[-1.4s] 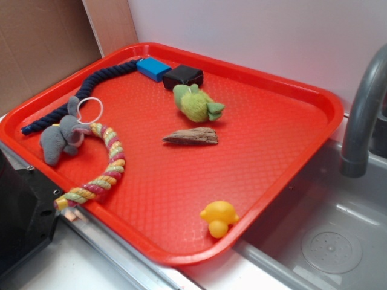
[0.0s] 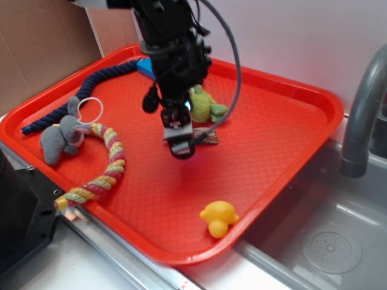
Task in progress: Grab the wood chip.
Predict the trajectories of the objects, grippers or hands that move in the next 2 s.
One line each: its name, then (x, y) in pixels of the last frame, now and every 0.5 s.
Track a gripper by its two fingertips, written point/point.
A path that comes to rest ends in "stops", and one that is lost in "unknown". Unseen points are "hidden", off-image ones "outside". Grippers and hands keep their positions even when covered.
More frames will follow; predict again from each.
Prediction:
brown wood chip: (192, 137) (187, 136) (163, 132) (96, 85) (68, 41)
green plush toy: (200, 105) (214, 101) (216, 98) stops
black robot gripper: (183, 155)/(180, 123) (195, 167)/(191, 134) (174, 150)/(171, 129) (120, 95)/(110, 80) (100, 43)/(84, 36)

